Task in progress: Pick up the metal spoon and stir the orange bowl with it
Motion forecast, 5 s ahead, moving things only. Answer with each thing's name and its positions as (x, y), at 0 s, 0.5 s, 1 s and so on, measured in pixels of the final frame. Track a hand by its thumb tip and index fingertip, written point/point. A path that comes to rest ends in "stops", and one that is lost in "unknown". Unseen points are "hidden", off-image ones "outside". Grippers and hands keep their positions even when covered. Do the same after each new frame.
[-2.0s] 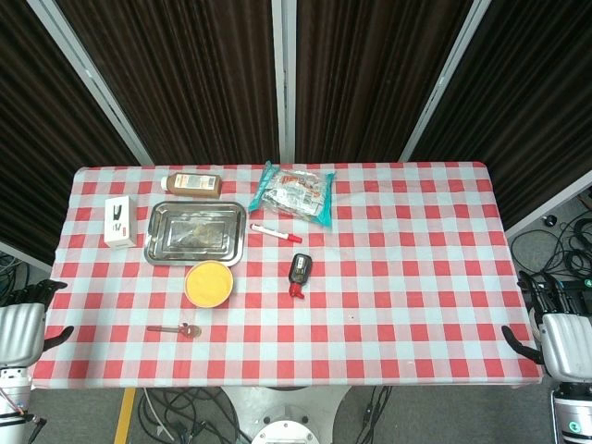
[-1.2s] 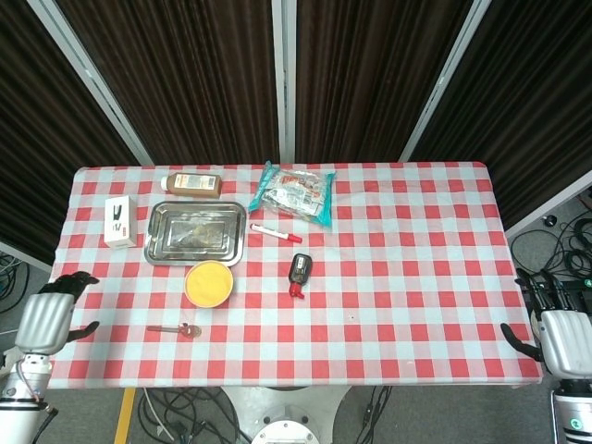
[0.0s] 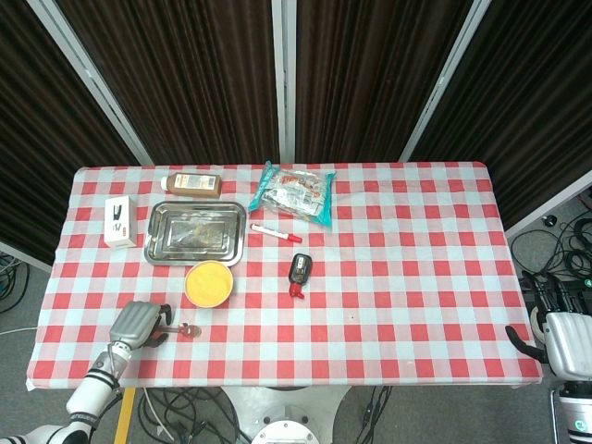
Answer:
metal spoon: (175, 330) (175, 330) (170, 328) (174, 294) (186, 279) (196, 278) (196, 277) (196, 278) (197, 278) (195, 275) (188, 267)
left robot hand: (167, 335)/(168, 324) (166, 332)/(167, 326) (162, 329)/(164, 323) (164, 294)/(166, 287) (177, 279)/(180, 273) (186, 277)/(190, 269) (188, 281)/(191, 268) (190, 283)/(192, 272) (191, 281)/(194, 273) (189, 276)/(191, 268) (186, 272)/(189, 265)
right robot hand: (507, 327)/(524, 271) (508, 327)/(524, 272) (509, 327)/(525, 272) (509, 327)/(525, 272) (513, 327)/(530, 272) (519, 326)/(537, 270) (529, 320)/(552, 265) (528, 321)/(551, 265) (530, 322)/(554, 266) stops

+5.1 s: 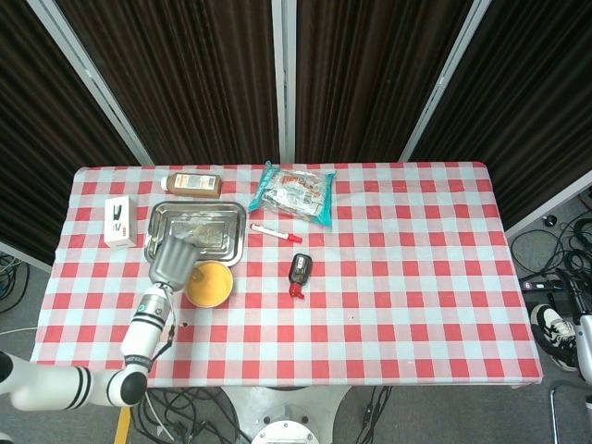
metal spoon: (186, 265) (191, 269) (198, 273) (195, 268) (196, 273) (194, 275) (192, 270) (193, 267) stops
left robot hand: (185, 271)/(189, 265) (191, 274)/(195, 267) (197, 277)/(200, 270) (192, 271)/(196, 265) (195, 276)/(199, 269) (190, 275)/(194, 269) (187, 271)/(191, 264) (192, 272)/(196, 266) (194, 272)/(199, 266) (199, 271)/(205, 266) (201, 275)/(207, 270)

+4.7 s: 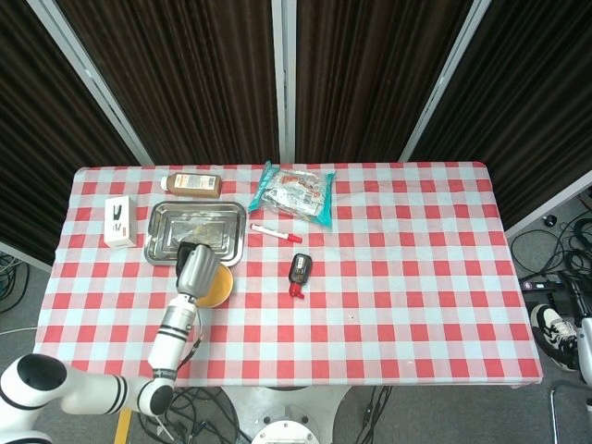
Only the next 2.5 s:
metal spoon: (194, 263) (199, 270) (191, 265) (194, 263) (194, 259) (194, 241)
left robot hand: (198, 270)/(204, 265) (203, 277)/(209, 273) (195, 273)/(202, 268) (201, 273)/(207, 268) (198, 266)/(204, 262) (188, 242)/(191, 235)

